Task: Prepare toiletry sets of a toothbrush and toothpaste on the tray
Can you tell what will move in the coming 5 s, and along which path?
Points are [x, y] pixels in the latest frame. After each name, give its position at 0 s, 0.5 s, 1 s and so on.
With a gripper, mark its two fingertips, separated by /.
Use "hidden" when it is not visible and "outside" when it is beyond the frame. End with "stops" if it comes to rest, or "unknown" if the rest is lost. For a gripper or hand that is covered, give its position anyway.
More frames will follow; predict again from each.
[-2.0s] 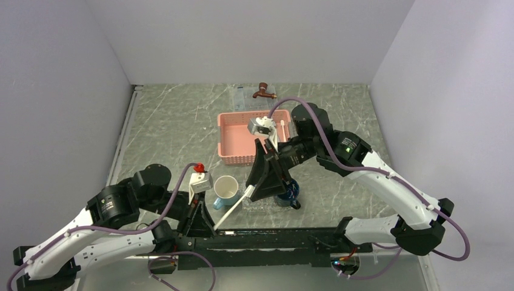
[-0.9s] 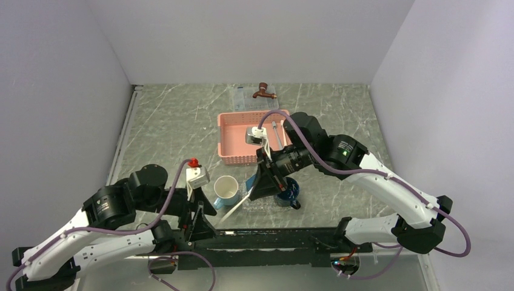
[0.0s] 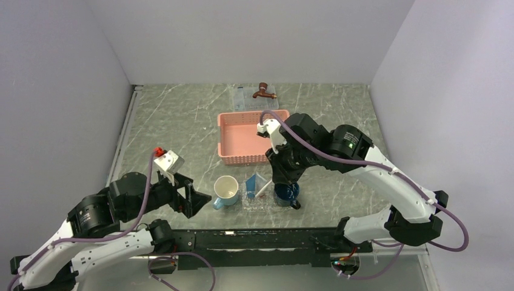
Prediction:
white toothbrush: [266, 187] [271, 192] [271, 193] [270, 193] [270, 196] hidden hidden hidden hidden hidden hidden
robot's left gripper: [193, 181]/[211, 196] [183, 178]/[203, 191] stops
robot's right gripper: [275, 179]/[277, 177] [278, 188]/[281, 186] [272, 192]/[275, 190] [271, 196]/[274, 194] [269, 197]/[272, 195] stops

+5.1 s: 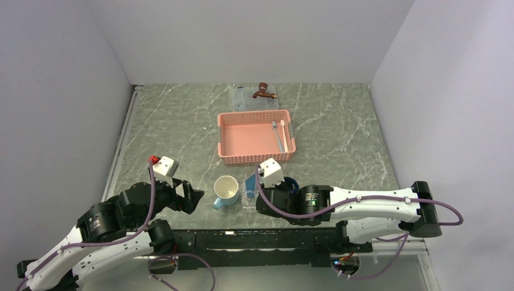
light blue toothbrush: [278, 137] [278, 137] hidden [278, 137] [278, 137] [278, 137] [278, 137] [278, 136] [277, 129] [271, 122] [261, 138]
robot's left gripper: [181, 181]/[203, 191] [181, 181]/[203, 191] [181, 181]/[203, 191] [179, 180]/[201, 190] [178, 180]/[201, 189] [178, 180]/[200, 189] [178, 179]/[200, 188] [177, 179]/[200, 188] [179, 179]/[202, 188] [190, 168]/[213, 178] [199, 157]/[221, 165]
robot's right gripper: [267, 198]/[273, 195] [276, 172]/[283, 169] [279, 154]/[286, 151] [274, 143]/[280, 141] [273, 146]/[279, 144] [274, 146]/[280, 145] [275, 148]/[282, 147] [276, 148]/[277, 147] [276, 140]/[277, 140] [273, 125]/[274, 125] [267, 146]/[268, 145]

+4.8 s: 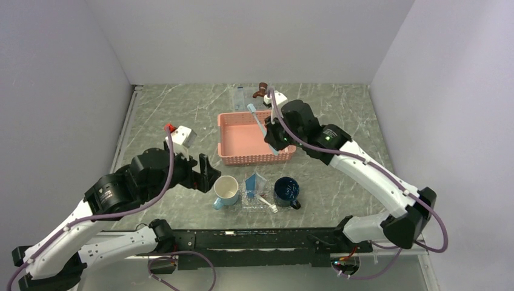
light blue toothbrush: [263, 129] [256, 156] [249, 184] [244, 198] [239, 196] [238, 198] [238, 199] [236, 200] [234, 206] [236, 201] [241, 193]
robot's left gripper: [197, 162]/[220, 172] [207, 153]/[225, 162] [213, 157]/[224, 174] [215, 171]/[218, 193] [218, 179]/[218, 197] [219, 182]/[219, 192] [219, 185]/[219, 188] [219, 186]/[219, 188] [219, 194]/[220, 195] [226, 192]/[228, 194] [228, 183]/[230, 184]
robot's right gripper: [267, 138]/[268, 138] [262, 167]/[263, 166] [256, 194]/[256, 193] [253, 206]/[252, 205] [248, 204]/[247, 203] [246, 205]/[246, 204] [246, 206]/[245, 203] [252, 193]/[254, 178] [264, 175]/[273, 162] [271, 176]/[281, 165] [272, 177]/[283, 166]

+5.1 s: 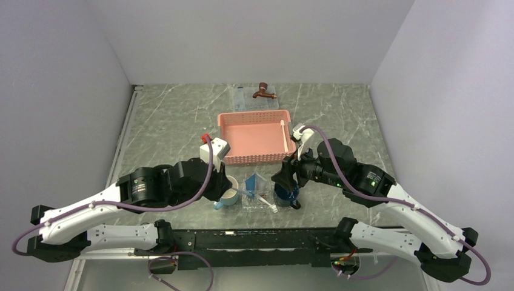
light blue toothbrush: [242, 192] [242, 193] [243, 195] [244, 196] [246, 198] [246, 200] [246, 201] stops
robot's left gripper: [228, 182]/[230, 184] [230, 186]/[232, 187] [232, 190]/[235, 191] [235, 190]/[237, 191] [239, 190]/[242, 192] [238, 193]/[240, 194] [238, 193]/[241, 194] [239, 193]/[242, 195] [237, 192]/[243, 195] [237, 192]/[243, 196] [233, 179]/[250, 189]

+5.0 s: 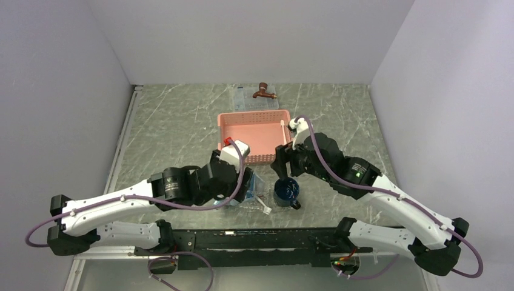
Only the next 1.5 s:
robot's left gripper: [229, 172]/[249, 184] [199, 148]/[224, 157] [169, 143]/[195, 145] [169, 149]/[194, 150]
robot's right gripper: [272, 164]/[289, 155] [292, 142]/[314, 139] [315, 134]/[338, 138] [320, 134]/[344, 141]

